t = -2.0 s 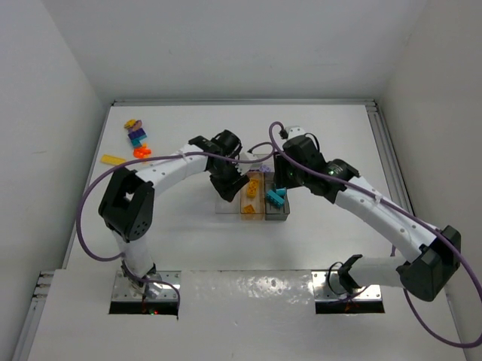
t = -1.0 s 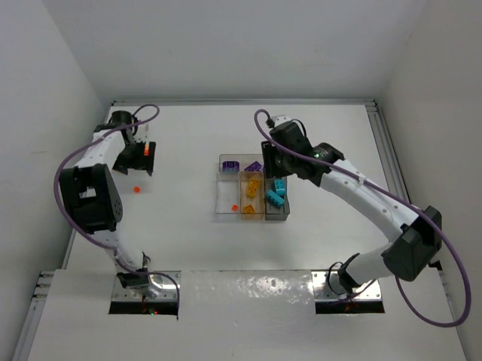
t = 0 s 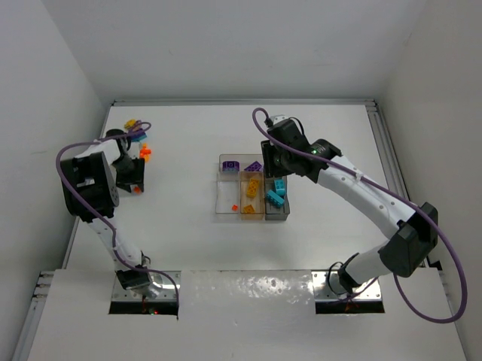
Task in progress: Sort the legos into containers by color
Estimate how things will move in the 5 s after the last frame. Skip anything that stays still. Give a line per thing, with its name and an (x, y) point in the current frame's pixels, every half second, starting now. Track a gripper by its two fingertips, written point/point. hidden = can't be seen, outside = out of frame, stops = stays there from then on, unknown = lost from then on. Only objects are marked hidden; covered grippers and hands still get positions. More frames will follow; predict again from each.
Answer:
small orange lego: (136, 190) (136, 190) (171, 179) (226, 174) (226, 194) stops
long yellow lego plate: hidden hidden hidden (113, 160) (113, 160) (113, 160) (113, 160) (114, 162) (114, 163) (134, 145) (231, 185)
robot's left gripper: (132, 191)/(141, 190) (134, 193)/(136, 193) (159, 170)/(161, 170) (226, 185)/(228, 186) (215, 178)/(224, 187) (83, 131)/(97, 121) (101, 155)/(111, 139) (102, 167)/(112, 150) (108, 166)/(111, 161) (133, 137)/(137, 133) (232, 184)/(238, 184)
robot's right gripper: (266, 170)/(274, 168) (265, 168)/(274, 167) (266, 168)/(274, 166) (282, 173)/(291, 172) (285, 171)/(294, 170) (280, 173)/(289, 172) (275, 172)/(284, 171) (276, 175)/(285, 173) (276, 175)/(285, 174) (280, 175)/(288, 174) (293, 180)/(301, 180)

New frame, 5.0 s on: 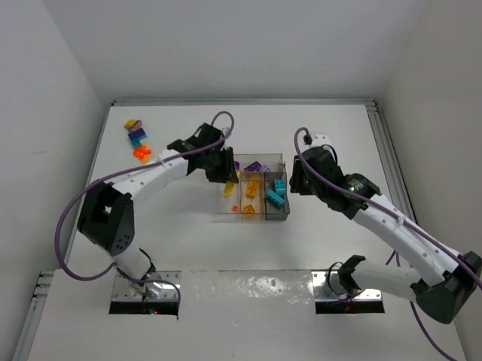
long yellow lego plate: (230, 184) (250, 194) (253, 199) stops
robot's left gripper: (230, 181)/(236, 180) (249, 188)/(254, 187) (247, 182)/(259, 180) (180, 112)/(207, 109) (116, 158)/(133, 156) (125, 145)/(132, 145) (129, 143)/(133, 143) (131, 147)/(134, 147) (134, 157)/(137, 156) (133, 150)/(137, 150) (131, 144)/(135, 144)
robot's right gripper: (292, 180)/(300, 180) (300, 184)/(308, 185) (302, 185)/(310, 186) (294, 184)/(303, 184) (275, 175)/(285, 174) (282, 179)/(290, 178) (290, 183)/(297, 183) stops

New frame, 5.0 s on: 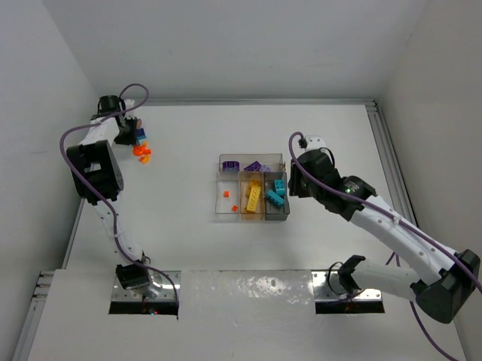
round orange lego piece: (139, 150) (139, 150) (139, 150) (162, 120) (208, 176) (226, 201) stops
robot's left gripper: (131, 144)/(135, 144) (133, 146)/(137, 147) (136, 147)/(136, 147) (153, 118)/(153, 118) (221, 182)/(221, 183) (226, 181)/(231, 189) (139, 136)/(158, 139) (140, 158)/(146, 160) (143, 153)/(148, 154) (145, 156)/(149, 157) (147, 158)/(150, 159)

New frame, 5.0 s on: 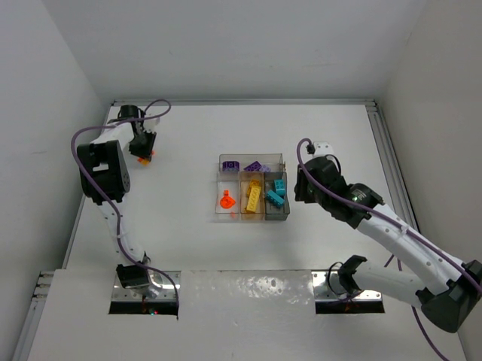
curved yellow-orange lego: (145, 161) (166, 147) hidden (258, 202) (258, 210) stops
robot's left gripper: (147, 158)/(150, 159) (158, 145)/(161, 146) (248, 182)/(250, 184) (252, 180)/(259, 188) (176, 125)/(189, 130) (132, 157)/(148, 160) (134, 158)/(142, 160) (138, 158)/(140, 159) (169, 133)/(171, 134) (225, 192)/(226, 193) (220, 179)/(229, 187)

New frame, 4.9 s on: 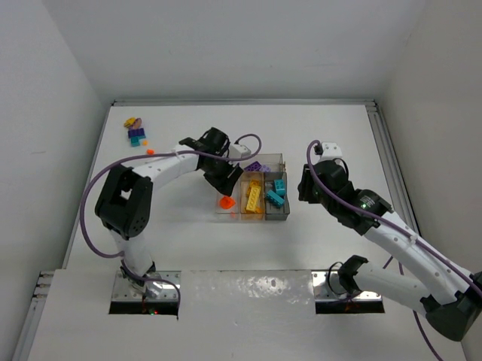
orange rectangular lego: (150, 152) (150, 152) (150, 152) (149, 152) (156, 151) (211, 160) hidden (233, 195) stops
robot's left gripper: (221, 185)/(229, 193) (143, 126)/(161, 125) (143, 148)/(162, 149) (144, 151)/(152, 151) (150, 154)/(153, 154) (236, 182)/(238, 185) (228, 186)/(234, 191) (196, 134)/(207, 138) (115, 125)/(132, 124) (126, 138)/(139, 137) (128, 141)/(139, 140)

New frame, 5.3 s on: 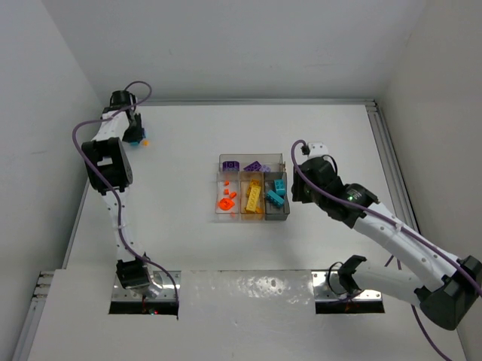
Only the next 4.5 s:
teal square lego: (135, 141) (138, 155) hidden hidden (274, 207) stops
robot's left gripper: (130, 142)/(136, 141) (134, 154)/(140, 154) (194, 146)/(199, 150) (268, 185)/(271, 190) (273, 193)/(281, 204) (218, 122)/(233, 129) (124, 142)/(143, 138) (130, 142)/(142, 142) (139, 146)/(149, 147) (143, 143)/(144, 143)
robot's right gripper: (293, 187)/(303, 186) (294, 181)/(304, 180) (290, 177)/(299, 176) (320, 178)/(330, 179) (325, 181)/(335, 183) (312, 181)/(323, 181) (273, 170)/(285, 169) (268, 172)/(279, 171) (270, 175)/(281, 174) (272, 173)/(283, 171)

